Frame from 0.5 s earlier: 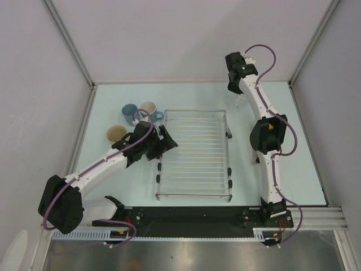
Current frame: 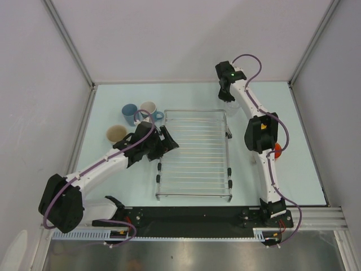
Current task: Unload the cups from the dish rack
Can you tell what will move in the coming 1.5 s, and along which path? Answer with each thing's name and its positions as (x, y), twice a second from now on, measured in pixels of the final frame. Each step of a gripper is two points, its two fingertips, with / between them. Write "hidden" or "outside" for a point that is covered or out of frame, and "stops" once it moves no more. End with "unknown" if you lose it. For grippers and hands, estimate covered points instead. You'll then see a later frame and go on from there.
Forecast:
robot's right gripper: (228, 101)/(228, 101) (225, 105)/(226, 105) (223, 108)/(229, 110) (222, 74)/(239, 80)

